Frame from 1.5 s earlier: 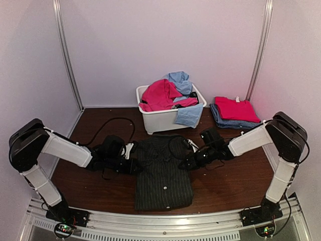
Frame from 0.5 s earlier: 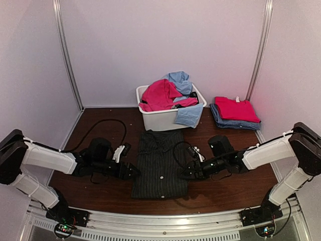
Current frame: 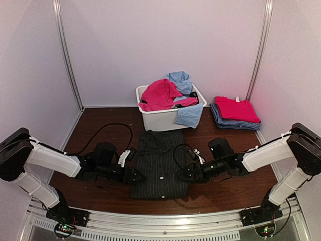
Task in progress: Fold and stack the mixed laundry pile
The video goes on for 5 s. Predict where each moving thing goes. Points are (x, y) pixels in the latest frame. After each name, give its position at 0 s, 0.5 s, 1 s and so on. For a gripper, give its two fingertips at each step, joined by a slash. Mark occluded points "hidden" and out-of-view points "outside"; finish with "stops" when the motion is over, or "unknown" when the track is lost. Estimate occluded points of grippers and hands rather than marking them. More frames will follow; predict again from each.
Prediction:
dark pinstriped shirt: (160, 165) (160, 168) (160, 171) (161, 170) (161, 169) (162, 168) (163, 168) (163, 169) (164, 170) (170, 184) (172, 190)
robot's left gripper: (139, 177)/(146, 179) (139, 180)/(142, 180) (137, 183)/(137, 183) (137, 194)/(138, 194) (132, 170)/(138, 174) (141, 170)/(147, 171) (138, 160)/(150, 176) (150, 187)/(152, 208) (153, 193)/(153, 196) (155, 213)/(155, 213) (156, 214)/(155, 215)
robot's right gripper: (177, 179)/(184, 181) (177, 181)/(181, 182) (180, 192)/(180, 192) (177, 199)/(178, 199) (180, 174)/(186, 173) (173, 170)/(178, 171) (172, 155)/(175, 154) (157, 166)/(159, 165) (157, 170)/(159, 170) (162, 146)/(166, 145) (166, 155)/(170, 153)

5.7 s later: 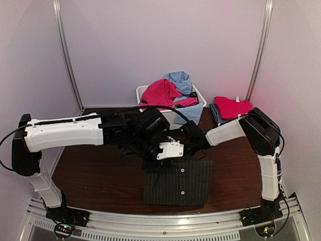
dark pinstriped shirt: (178, 182) (175, 181) (174, 182) (174, 183) (176, 179) (178, 173) (180, 167) (184, 162) (185, 161) (184, 162) (181, 163)
robot's left gripper: (169, 166)/(169, 167) (169, 150)/(169, 156) (138, 145)/(145, 154) (145, 163)/(153, 165) (152, 159)/(152, 159) (158, 150)/(158, 151) (161, 144)/(161, 145) (158, 150)/(160, 151) (142, 141)/(152, 146) (171, 159)/(177, 167) (166, 168)/(171, 173)
robot's right gripper: (162, 166)/(164, 165) (181, 134)/(186, 135) (196, 145)/(201, 147) (191, 160)/(197, 161) (195, 157)/(195, 157) (198, 155)/(198, 155) (201, 146)/(201, 146) (204, 149)/(204, 149) (202, 146)/(205, 146) (190, 146)/(194, 146) (182, 166)/(185, 167)

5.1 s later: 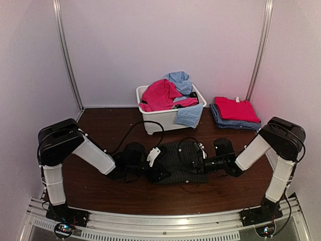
dark pinstriped shirt: (181, 163) (178, 177) (178, 175) (177, 174) (177, 173) (174, 174) (173, 172) (171, 175) (171, 175) (188, 157) (229, 122)
robot's left gripper: (166, 170)/(171, 175) (163, 160)/(169, 169) (152, 154)/(161, 160) (172, 151)/(179, 169) (196, 184)/(195, 196) (194, 192)/(194, 193) (194, 186)/(194, 187) (190, 188)/(190, 189) (188, 194)/(188, 195) (173, 162)/(177, 177) (121, 127)/(137, 135)
robot's right gripper: (181, 168)/(184, 169) (180, 151)/(183, 151) (181, 154)/(184, 156) (214, 116)/(223, 117) (216, 155)/(224, 161) (213, 165)/(219, 173) (199, 168)/(205, 178) (190, 163)/(192, 172) (184, 161)/(184, 163) (198, 139)/(198, 139) (217, 115)/(217, 115)

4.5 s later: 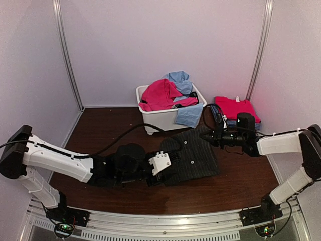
dark pinstriped shirt: (190, 156) (230, 122) (199, 155) (182, 173) (171, 176) (153, 182) (152, 183) (152, 183) (152, 183) (155, 182) (160, 179)
robot's left gripper: (170, 159)/(175, 174) (119, 126)/(135, 134) (105, 137)/(122, 138) (111, 143)/(125, 145) (137, 157)/(146, 161) (129, 148)/(138, 150) (126, 156)/(133, 158) (152, 148)/(160, 150) (162, 160)/(167, 162) (164, 154)/(164, 154) (145, 151)/(153, 153)
robot's right gripper: (200, 135)/(200, 135) (213, 120)/(213, 120) (164, 172)/(166, 170) (156, 138)/(166, 132) (197, 170)/(203, 169) (181, 166)/(187, 165) (170, 174)/(173, 174) (179, 173)/(183, 173) (179, 169)/(185, 168) (181, 172)/(181, 172) (186, 170)/(186, 170)

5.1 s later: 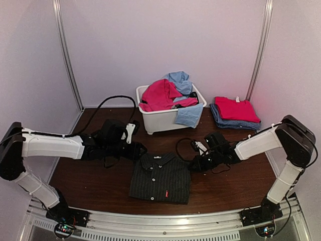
dark pinstriped shirt: (161, 178) (161, 178) (161, 178) (166, 177) (169, 175) (169, 175) (169, 175) (170, 175) (173, 175) (176, 175) (192, 159)
robot's left gripper: (139, 148)/(146, 151) (134, 155)/(140, 155) (148, 148)/(148, 148) (141, 151)/(148, 152) (148, 153)/(154, 157) (139, 161)/(147, 167) (183, 179)/(184, 192) (188, 187)/(188, 188) (193, 184)/(193, 184) (194, 185)/(194, 188) (179, 165)/(183, 181)
robot's right gripper: (188, 168)/(189, 168) (178, 154)/(183, 153) (159, 180)/(164, 178) (165, 176)/(171, 174) (180, 167)/(185, 167) (186, 165)/(191, 166) (202, 171)/(208, 174) (201, 173)/(208, 180) (191, 168)/(196, 176) (191, 172)/(191, 173) (216, 152)/(216, 152)

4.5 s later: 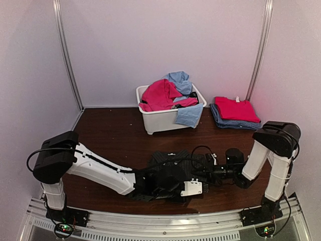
dark pinstriped shirt: (177, 175) (193, 158) (209, 141) (221, 123) (223, 109) (226, 101) (232, 103) (237, 105) (238, 105) stops
robot's left gripper: (194, 184)/(194, 189) (178, 165)/(182, 180) (171, 162)/(177, 182) (159, 158)/(168, 178) (157, 157)/(166, 178) (155, 155)/(165, 176) (155, 156)/(165, 176) (152, 151)/(163, 170) (139, 137)/(154, 152) (115, 104)/(134, 109) (115, 112)/(133, 117)
robot's right gripper: (192, 172)/(192, 173) (218, 151)/(218, 152) (230, 136)/(230, 136) (227, 114)/(227, 114) (222, 95)/(222, 95) (234, 91)/(234, 91) (244, 93)/(244, 93) (245, 104)/(256, 101) (253, 79)/(267, 80) (244, 82)/(258, 86) (241, 110)/(253, 115)

